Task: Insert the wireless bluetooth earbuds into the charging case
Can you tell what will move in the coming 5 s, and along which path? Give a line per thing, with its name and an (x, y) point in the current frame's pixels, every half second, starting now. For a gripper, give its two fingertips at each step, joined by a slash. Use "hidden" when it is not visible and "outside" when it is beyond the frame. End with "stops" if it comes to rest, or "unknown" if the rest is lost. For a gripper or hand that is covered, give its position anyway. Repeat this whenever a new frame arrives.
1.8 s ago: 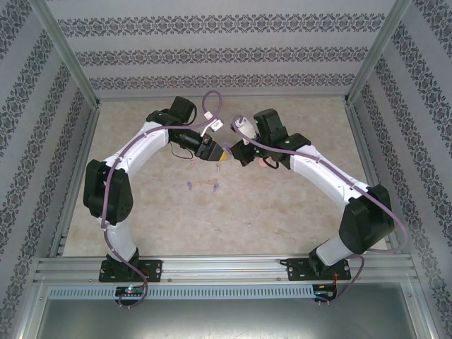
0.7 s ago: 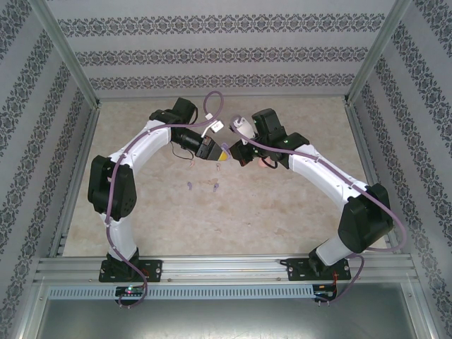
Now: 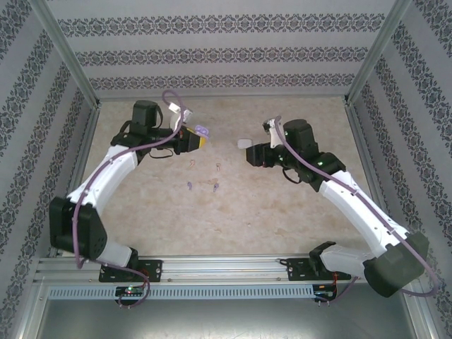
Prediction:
purple charging case: (201, 132) (172, 126) (148, 121) (137, 119) (135, 119) (135, 119) (135, 120) (138, 120) (142, 121) (155, 125) (183, 135)
robot's left gripper: (203, 138)/(205, 140) (180, 130)/(184, 132) (148, 122)/(153, 122) (142, 123)/(147, 122) (140, 122)/(145, 121) (140, 122)/(145, 121) (141, 122)/(145, 121) (140, 122)/(145, 121) (145, 123)/(149, 122) (156, 130)/(161, 130) (183, 146)/(187, 149)
robot's right gripper: (247, 152)/(259, 149) (225, 175)/(237, 175) (192, 176)/(202, 175) (186, 177)/(196, 176) (189, 182)/(198, 181) (190, 184)/(197, 184) (191, 183)/(198, 184) (193, 183)/(197, 184) (198, 175)/(200, 175) (217, 143)/(220, 143) (224, 123)/(227, 121)

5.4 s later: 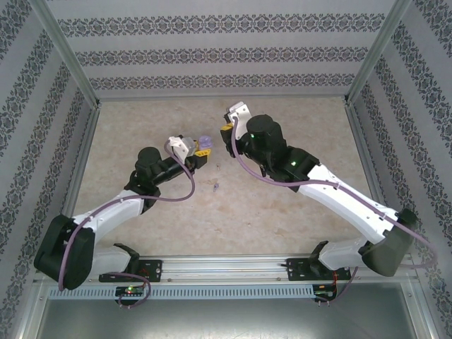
purple charging case: (205, 143) (212, 138) (218, 133) (221, 132) (222, 132) (223, 133) (224, 135) (225, 135) (225, 134) (225, 133) (225, 130)
robot's left gripper: (207, 146)/(210, 150) (220, 133)/(223, 138) (225, 133)/(228, 138) (226, 133)/(229, 139) (228, 134)/(230, 139) (228, 135)/(231, 140) (229, 136)/(231, 142) (230, 138)/(232, 143) (229, 136)/(231, 141) stops
robot's right gripper: (224, 128)/(227, 126) (227, 129)/(231, 127) (225, 129)/(228, 127) (225, 126)/(227, 124) (224, 128)/(227, 126) (226, 129)/(227, 128) (223, 134)/(224, 133) (226, 138)/(227, 137) (223, 139)/(226, 137) (221, 142)/(235, 133) (222, 145)/(242, 133)

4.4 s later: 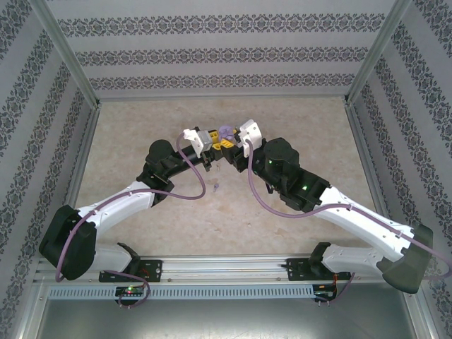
purple charging case: (225, 133) (225, 130) (224, 127) (224, 127) (224, 128) (226, 129) (227, 130) (215, 131) (197, 132) (183, 131) (179, 131)
purple earbud: (229, 136) (228, 132) (228, 129) (227, 129) hidden hidden hidden hidden (201, 133) (186, 132) (183, 131)
robot's left gripper: (228, 136)/(231, 141) (228, 134)/(231, 139) (227, 128)/(230, 133) (226, 129)/(230, 134) (228, 131)/(231, 136) (229, 133)/(232, 138) (230, 133)/(232, 138) (224, 137)/(227, 142) (199, 134)/(204, 137) (184, 132)/(189, 135) (183, 132)/(187, 135)
robot's right gripper: (222, 142)/(233, 134) (221, 145)/(240, 132) (233, 139)/(251, 130) (251, 130)/(252, 130) (241, 132)/(242, 132) (229, 136)/(229, 136) (219, 135)/(220, 135) (250, 125)/(257, 124) (233, 165)/(248, 169) (217, 176)/(230, 181) (212, 183)/(223, 186)

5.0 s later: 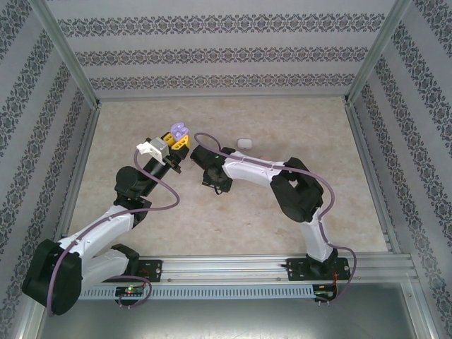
purple charging case: (179, 131) (179, 131) (179, 131) (179, 131) (180, 131) (184, 128) (195, 129) (209, 131) stops
purple earbud: (183, 131) (183, 132) (183, 132) (183, 132) (184, 131) (188, 128) (199, 130) (211, 134) (213, 133) hidden hidden
robot's left gripper: (183, 132)/(187, 135) (183, 132)/(187, 135) (183, 132)/(187, 136) (183, 132)/(187, 136) (184, 133)/(188, 136) (187, 128)/(191, 132) (202, 134)/(206, 138) (214, 134)/(216, 138) stops
robot's right gripper: (212, 182)/(223, 186) (213, 185)/(221, 187) (214, 185)/(221, 187) (216, 186)/(220, 187) (220, 175)/(224, 177) (234, 143)/(239, 145) (230, 114)/(236, 115) (222, 117)/(228, 115) (213, 126)/(218, 124) stops

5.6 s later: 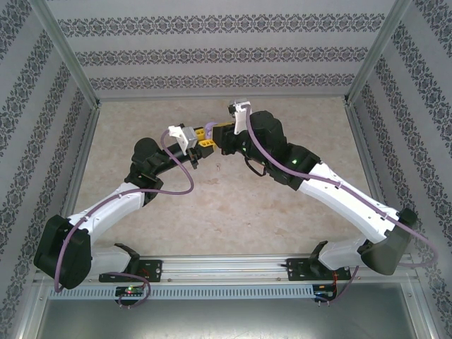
purple charging case: (211, 131) (212, 126) (211, 123) (210, 123) (210, 123) (210, 122) (210, 122) (211, 121) (213, 122) (218, 132) (222, 143)
purple earbud: hidden (215, 127) hidden hidden hidden hidden hidden (214, 123) (216, 124) (221, 135) hidden
purple earbud: hidden (210, 128) (209, 127) (208, 126) (208, 126) (208, 126) hidden (209, 124) (211, 125) (215, 136) hidden
robot's left gripper: (216, 133)/(218, 138) (216, 131)/(219, 136) (215, 126)/(218, 130) (215, 125)/(218, 130) (215, 125)/(218, 130) (215, 124)/(218, 129) (215, 124)/(218, 129) (216, 123)/(219, 127) (216, 123)/(219, 127) (220, 136)/(223, 140) (225, 146)/(227, 151)
robot's right gripper: (213, 129)/(217, 128) (223, 122)/(227, 121) (217, 118)/(220, 116) (212, 119)/(216, 118) (217, 117)/(220, 116) (213, 119)/(216, 118) (209, 120)/(217, 117) (213, 116)/(229, 113) (233, 107)/(248, 108) (233, 109)/(234, 109) (221, 124)/(221, 124)

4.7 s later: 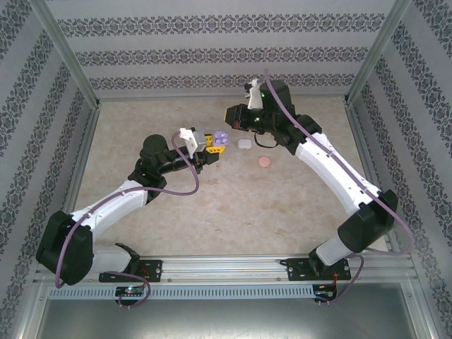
purple charging case: (220, 138) (223, 146) (226, 149) (235, 144) hidden hidden hidden (223, 147) stops
robot's left gripper: (223, 142)/(225, 147) (225, 147)/(227, 152) (228, 149)/(230, 154) (235, 153)/(238, 156) (240, 143)/(244, 143) (229, 145)/(233, 144) (225, 148)/(230, 146) (220, 149)/(230, 147) (209, 146)/(220, 144) (187, 116)/(208, 115) (165, 121)/(190, 118)
robot's right gripper: (225, 116)/(226, 116) (221, 132)/(222, 132) (240, 137)/(241, 137) (270, 146)/(276, 150) (271, 152)/(279, 156) (271, 153)/(279, 158) (271, 154)/(280, 158) (271, 153)/(282, 158) (271, 152)/(283, 158) (263, 155)/(279, 161) (257, 153)/(274, 155)

